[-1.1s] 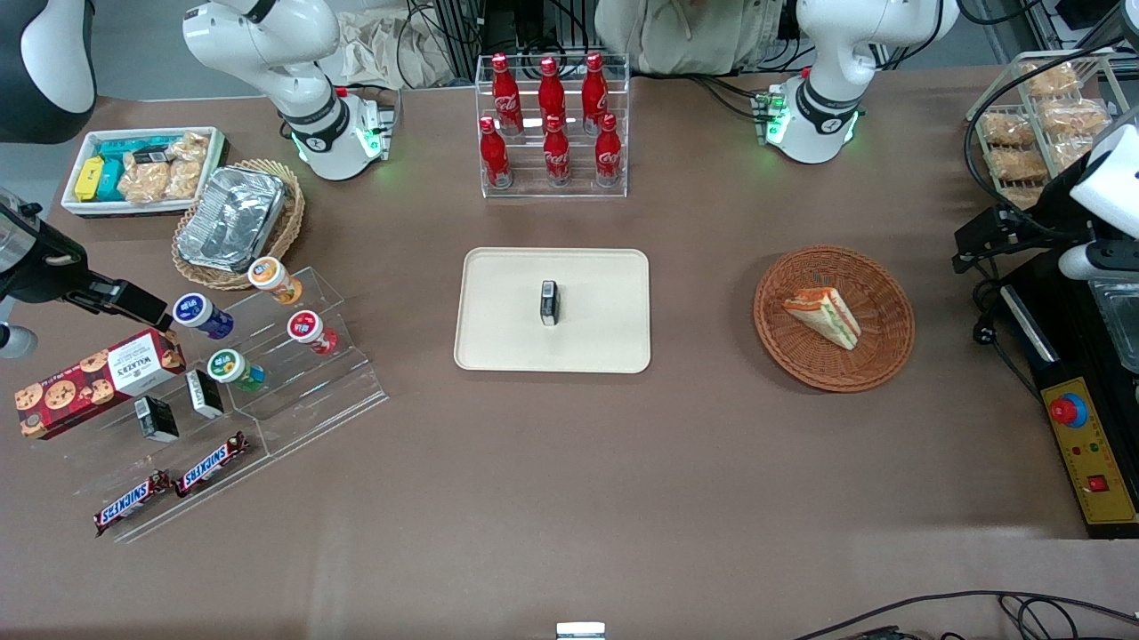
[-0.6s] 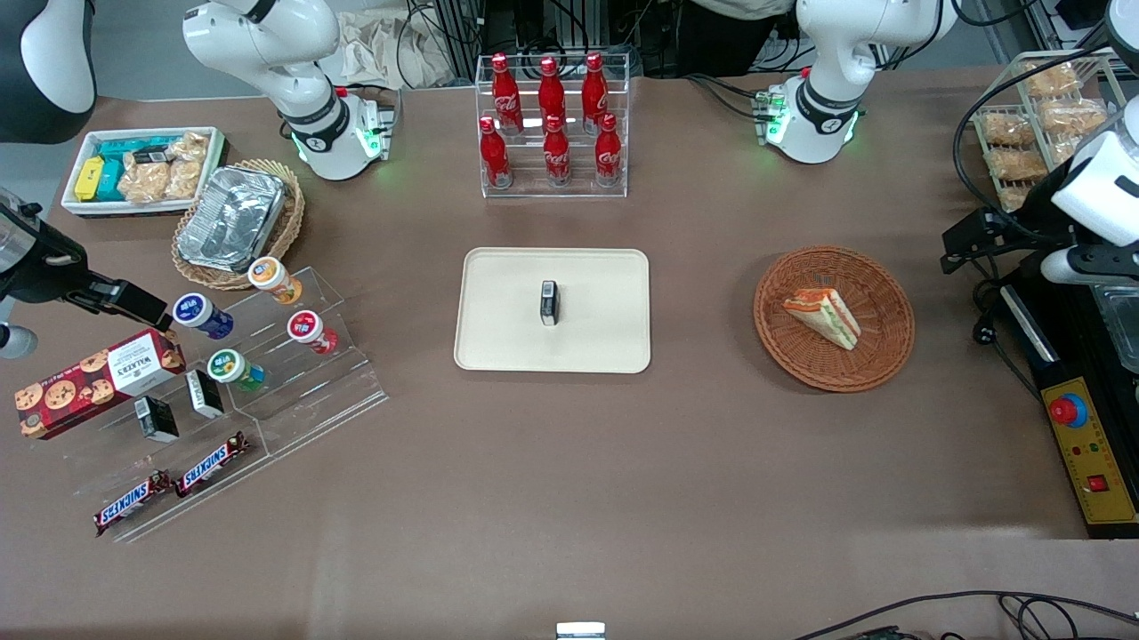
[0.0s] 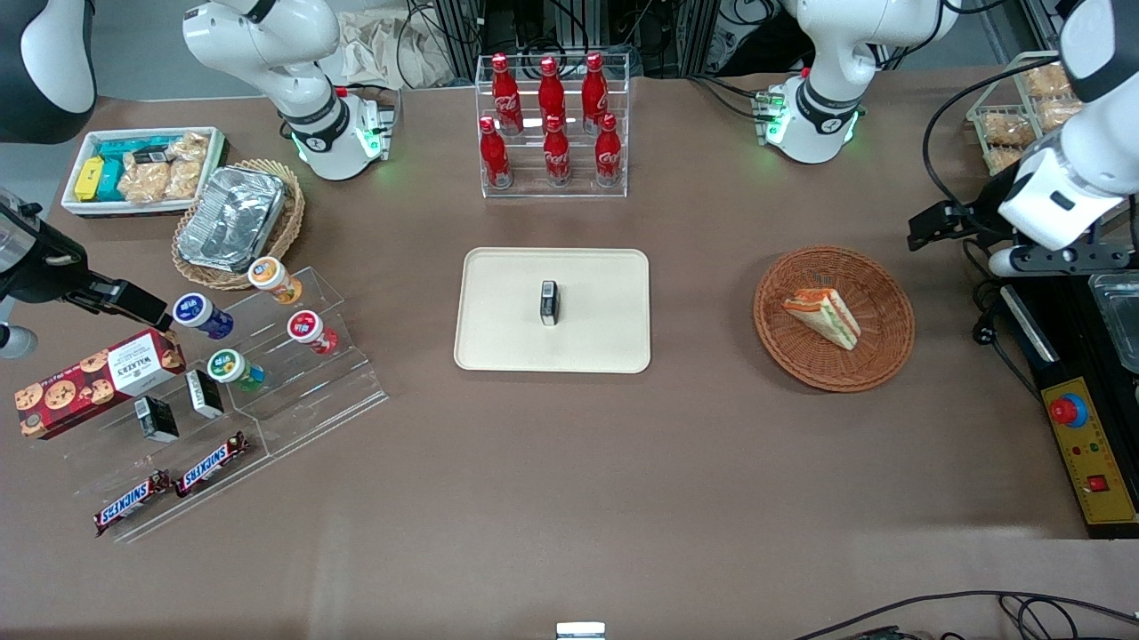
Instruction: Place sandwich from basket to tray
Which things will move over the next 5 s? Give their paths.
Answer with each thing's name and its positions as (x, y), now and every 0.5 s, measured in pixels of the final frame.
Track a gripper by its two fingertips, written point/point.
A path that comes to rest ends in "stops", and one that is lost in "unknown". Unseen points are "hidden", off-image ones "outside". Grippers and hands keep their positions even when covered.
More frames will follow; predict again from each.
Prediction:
wrapped triangular sandwich: (824, 316) (824, 316) (824, 316) (824, 316) (824, 316) (829, 316) (842, 314) (855, 312) (878, 283) (904, 249) (853, 239)
gripper: (912, 245)/(974, 243) (884, 262)/(938, 250) (856, 277)/(901, 253) (835, 300)/(871, 270) (822, 319)/(851, 284) (814, 324)/(841, 290) (818, 322)/(837, 297) (853, 314)/(862, 303) (903, 265)/(912, 261) (912, 225)/(923, 224) (855, 217)/(866, 216)

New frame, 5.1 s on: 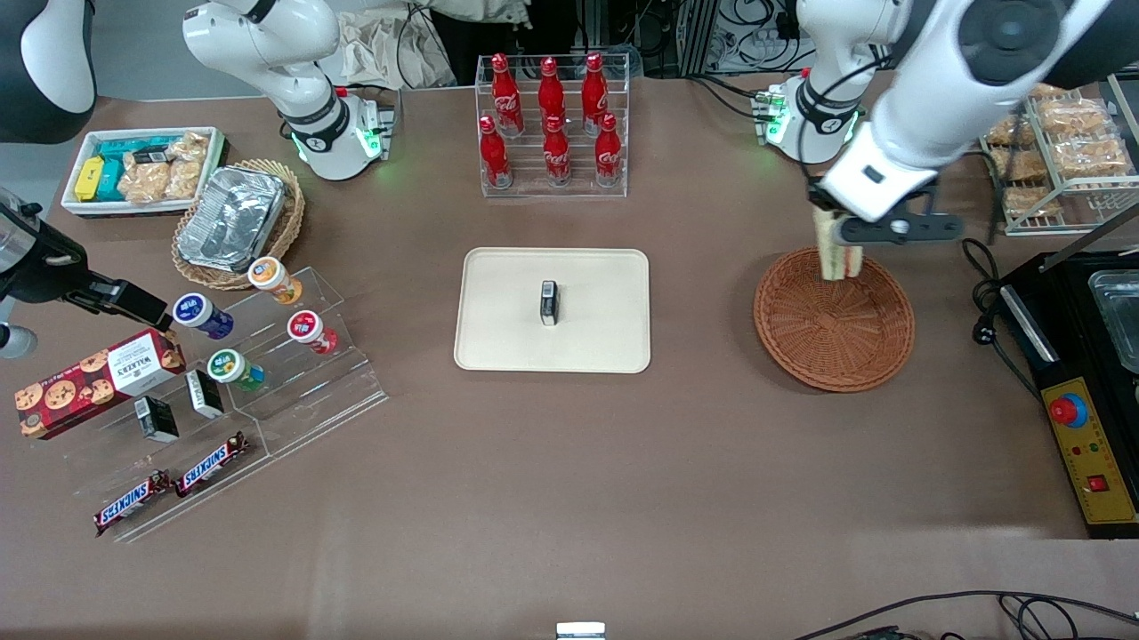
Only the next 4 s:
wrapped triangular sandwich: (838, 238) (745, 252) (679, 280) (621, 305) stops
gripper: (835, 214)/(846, 213) (736, 228)/(746, 228) (653, 269)/(663, 269) (606, 286)/(614, 286) (614, 297)/(622, 298) (608, 298)/(634, 299) (641, 284)/(695, 280) (783, 308)/(847, 298) (907, 281)/(979, 283)

